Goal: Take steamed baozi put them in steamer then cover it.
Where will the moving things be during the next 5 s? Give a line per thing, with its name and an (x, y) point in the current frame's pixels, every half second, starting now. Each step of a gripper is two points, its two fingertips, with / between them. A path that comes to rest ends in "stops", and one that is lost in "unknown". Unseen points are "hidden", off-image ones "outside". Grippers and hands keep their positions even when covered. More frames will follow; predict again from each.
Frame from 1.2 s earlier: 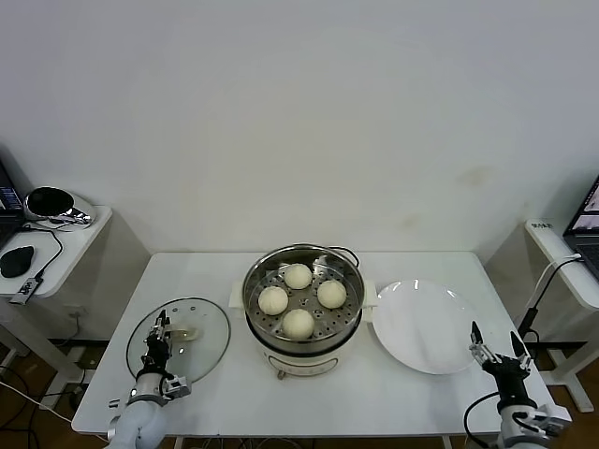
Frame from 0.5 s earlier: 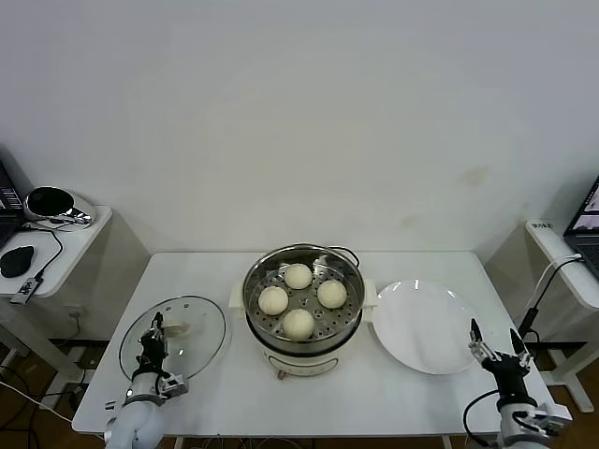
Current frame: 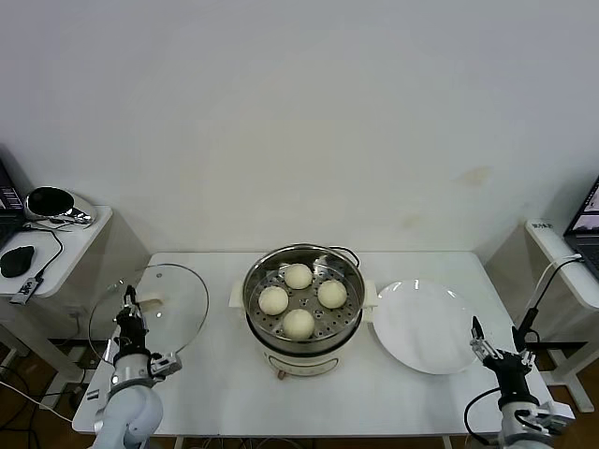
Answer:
glass lid with cream handle: (149, 316) (196, 288) (267, 270) (321, 276) (313, 281) (307, 287) (303, 292) stops
robot's left gripper: (136, 289)/(138, 291) (148, 251)/(150, 253) (239, 234)/(240, 237) (309, 237)/(310, 240) (305, 242)/(305, 245) (299, 248)/(299, 251) (296, 255)/(296, 258) (296, 257)/(297, 260) (293, 260)/(294, 262) (293, 257)/(294, 265) (291, 251)/(296, 275)
robot's right gripper: (517, 330)/(481, 319) (516, 331)/(480, 320) (516, 335)/(480, 323) (512, 338)/(476, 327) (509, 338)/(473, 327) stops

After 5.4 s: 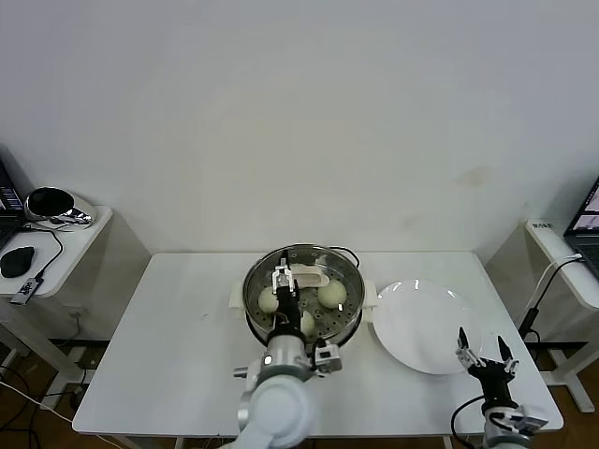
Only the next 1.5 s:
robot's left gripper: (290, 252)/(299, 281) (242, 244)/(270, 272) (176, 297)/(217, 311) (161, 354)/(203, 363)
robot's right gripper: (503, 340)/(468, 330) (493, 346)/(456, 337) (475, 362)/(436, 359) (458, 372)/(419, 371)

